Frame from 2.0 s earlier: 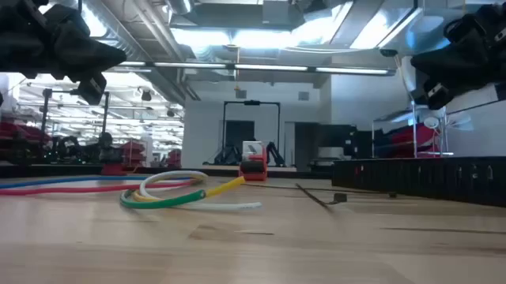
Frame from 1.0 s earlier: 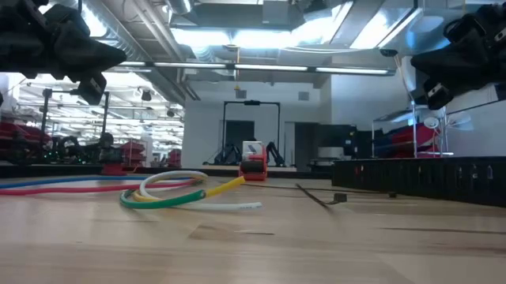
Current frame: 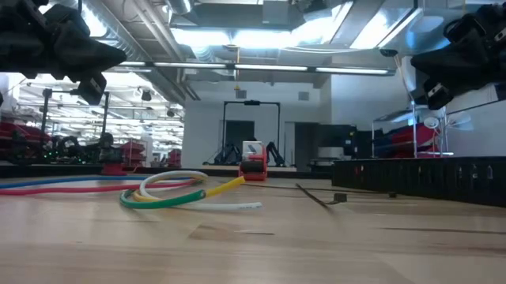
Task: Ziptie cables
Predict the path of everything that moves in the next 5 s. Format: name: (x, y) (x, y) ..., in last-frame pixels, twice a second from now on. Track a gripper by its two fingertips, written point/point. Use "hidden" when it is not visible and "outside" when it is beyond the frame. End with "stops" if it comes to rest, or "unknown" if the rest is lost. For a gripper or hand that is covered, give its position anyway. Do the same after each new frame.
robot's left gripper: (125, 60)/(124, 59) (125, 60)/(124, 59) (125, 60)/(124, 58) (127, 53)/(126, 52) (130, 15)/(130, 13) (145, 25)/(145, 25) (185, 18)/(185, 18) outside outside outside outside
robot's right gripper: (413, 58)/(413, 58) (413, 58)/(413, 58) (413, 58)/(413, 58) (413, 58)/(413, 58) (410, 57)/(409, 58) (396, 47)/(396, 48) (381, 22)/(381, 23) (357, 24)/(356, 25) (369, 139)/(349, 135) (336, 206)/(309, 185) (323, 215)/(321, 214)

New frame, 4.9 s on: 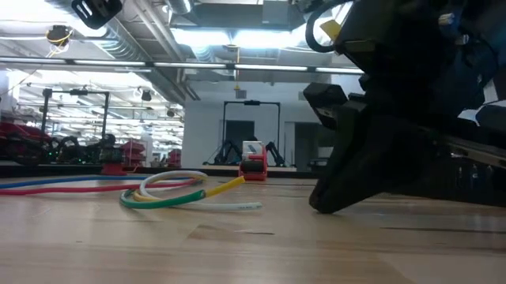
black zip tie: hidden (300, 103) (306, 75) (313, 46) (319, 17) hidden hidden hidden hidden hidden hidden
robot's right gripper: (329, 220)/(327, 219) (283, 67)/(283, 67) outside outside outside outside outside outside outside outside outside

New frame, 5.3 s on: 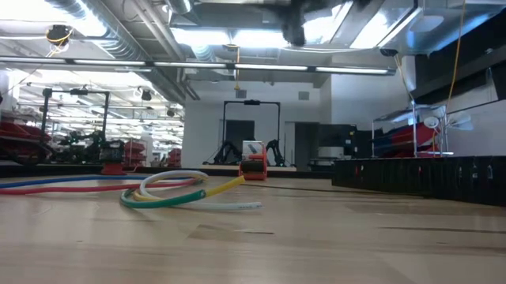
robot's right gripper: outside outside outside outside outside outside outside outside outside outside (200, 1)/(200, 1)

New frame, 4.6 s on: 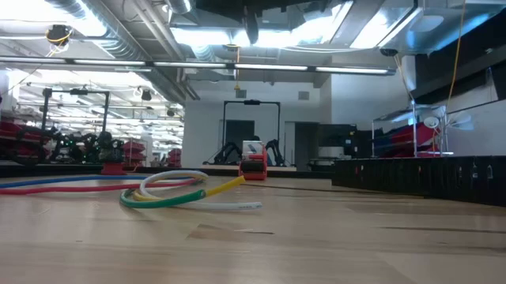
robot's right gripper: outside (200, 0)/(200, 0) outside outside outside outside outside outside outside outside outside

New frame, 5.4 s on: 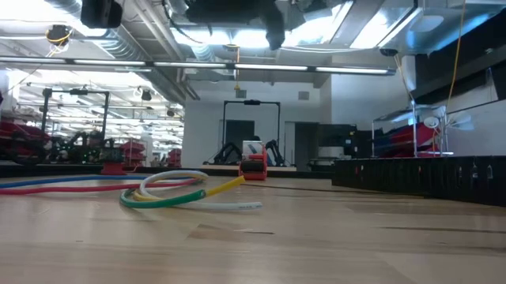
black zip tie: (183, 25) (191, 24) (198, 23) (197, 25) (193, 27) (190, 28) (190, 27) (190, 24) (189, 25) (192, 35) (186, 35)
robot's left gripper: outside (171, 2)/(171, 2) (173, 7)/(174, 1) (166, 6)/outside outside (134, 21)/(131, 1) (166, 21)/(166, 6) (170, 4)/outside outside (174, 3)/(174, 3) (172, 8)/(172, 8)
robot's right gripper: (191, 7)/(191, 7) (192, 17)/(192, 17) (193, 17)/(193, 17) (193, 18)/(193, 18) (193, 18)/(193, 18) (193, 17)/(193, 17) (193, 16)/(193, 16) (191, 13)/(191, 13) (190, 12)/(190, 12) (187, 26)/(187, 26) (192, 30)/(193, 27)

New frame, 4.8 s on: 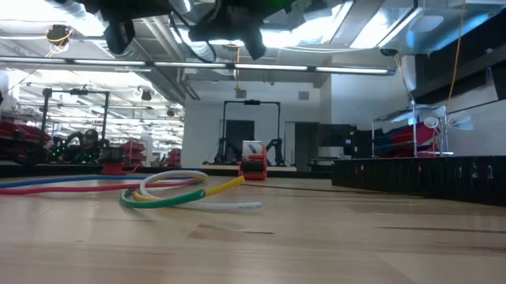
black zip tie: (192, 36) (176, 34) (174, 29) (174, 28) (173, 29) (175, 28) (177, 20) (177, 15) stops
robot's left gripper: (172, 8)/(172, 8) (172, 9)/(172, 9) outside outside outside outside outside stops
robot's right gripper: (193, 30)/(193, 29) (196, 17)/(199, 14) outside outside outside outside outside stops

